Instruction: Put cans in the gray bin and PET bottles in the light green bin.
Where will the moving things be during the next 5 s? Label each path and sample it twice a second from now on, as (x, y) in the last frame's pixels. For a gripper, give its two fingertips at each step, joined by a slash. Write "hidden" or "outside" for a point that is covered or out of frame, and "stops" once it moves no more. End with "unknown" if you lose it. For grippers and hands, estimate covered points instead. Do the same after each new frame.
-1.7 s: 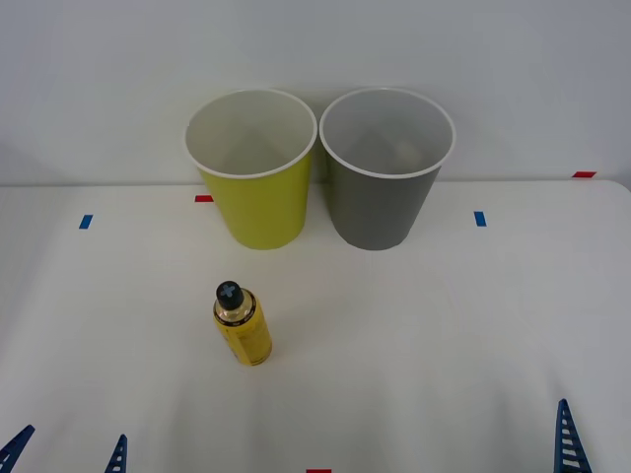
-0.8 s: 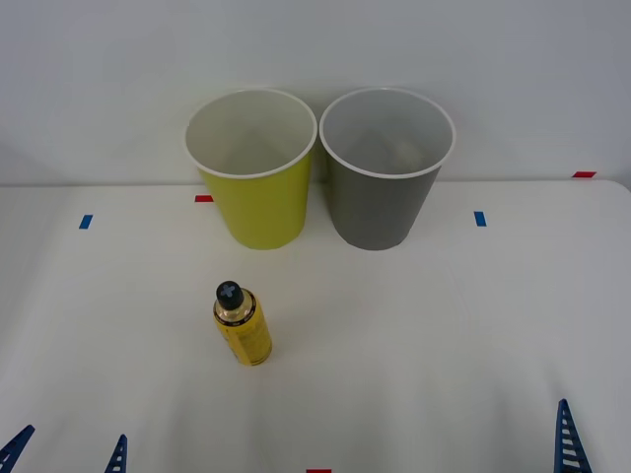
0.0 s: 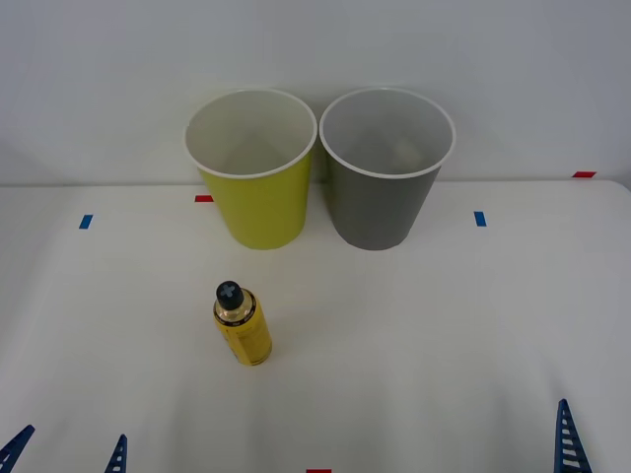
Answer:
robot's left gripper: (119, 440)/(34, 431) (119, 440)/(34, 431) (119, 440)/(34, 431) (124, 450)/(41, 440) (136, 444)/(53, 419) (189, 433)/(122, 390) (212, 403)/(151, 359) (238, 377)/(182, 332) (253, 359)/(200, 314) (275, 338)/(225, 293) (289, 327)/(238, 285)

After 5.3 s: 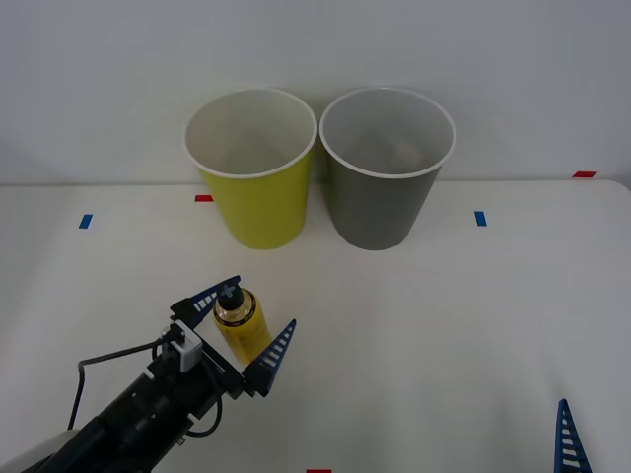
yellow PET bottle with black cap: (243, 325) (244, 326) (248, 330) (230, 312) (195, 282) (147, 248) (116, 190) (103, 107) (154, 50) (209, 19) (236, 19)
robot's left gripper: (291, 323)/(240, 282) (284, 314)/(249, 287) (277, 308)/(262, 297) (272, 298)/(257, 287) (234, 262)/(217, 250) (179, 234)/(159, 222) (145, 173)/(123, 161) (143, 93)/(118, 77) (194, 20)/(169, 6) outside outside

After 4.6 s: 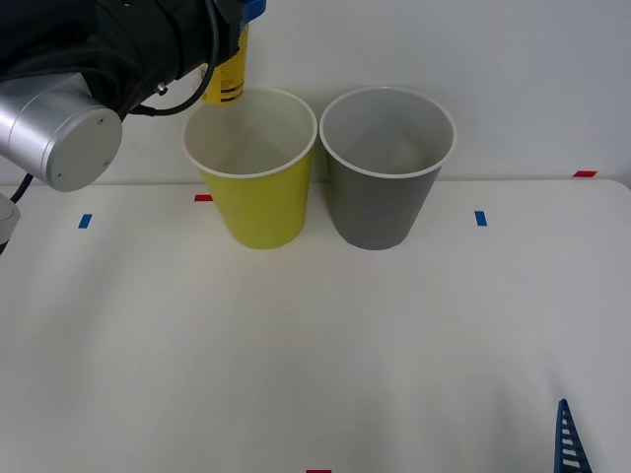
yellow PET bottle with black cap: (220, 14) (240, 21) (260, 28) (268, 168) (258, 162) (268, 181) stops
robot's left gripper: outside outside (289, 7)/outside (303, 16)/outside (232, 82)/(157, 52) (184, 162)/(104, 133) (163, 185)/(83, 158) (145, 295)/(68, 273) (140, 349)/(61, 327) (124, 416)/(41, 393) (117, 435)/(31, 414)

